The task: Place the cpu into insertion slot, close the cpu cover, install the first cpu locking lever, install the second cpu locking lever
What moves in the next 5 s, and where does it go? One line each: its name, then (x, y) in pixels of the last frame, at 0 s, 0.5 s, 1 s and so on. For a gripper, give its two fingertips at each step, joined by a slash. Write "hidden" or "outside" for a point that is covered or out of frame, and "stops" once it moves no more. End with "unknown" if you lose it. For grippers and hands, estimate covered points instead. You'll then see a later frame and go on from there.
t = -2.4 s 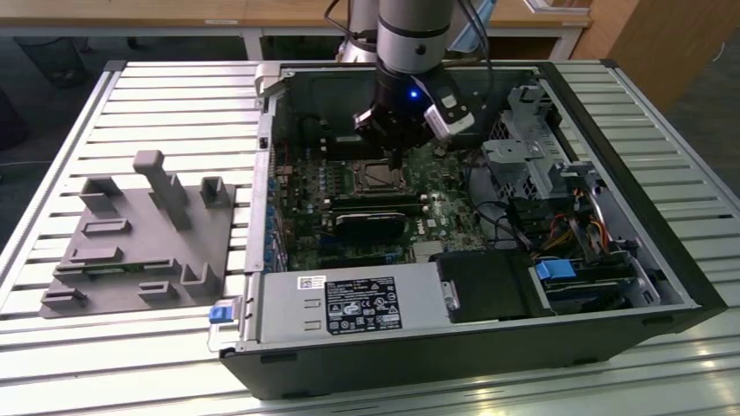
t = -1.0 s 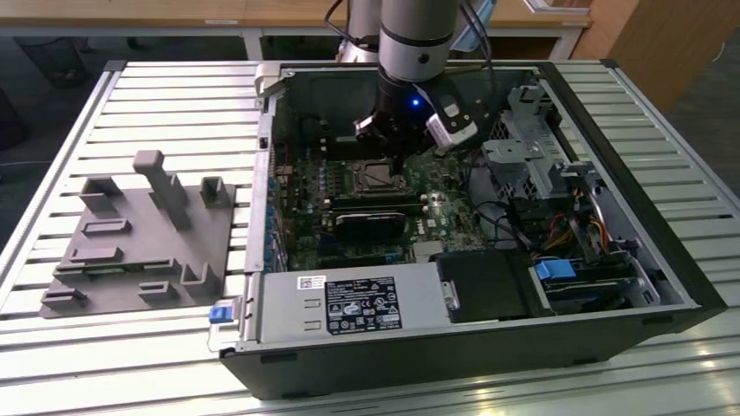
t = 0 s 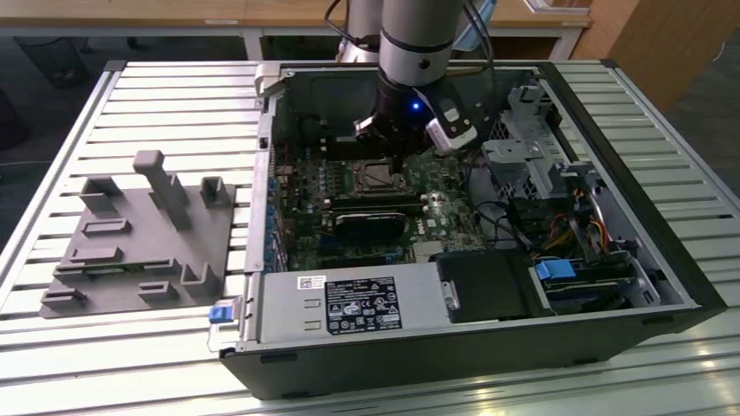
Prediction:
gripper: (402, 192)/(402, 192) (403, 196)/(403, 196) (401, 202)/(400, 202) (398, 205)/(397, 205) (386, 206)/(385, 206) (384, 207)/(383, 207) (382, 210)/(382, 210) (376, 213)/(375, 213) (374, 215)/(374, 215) stops

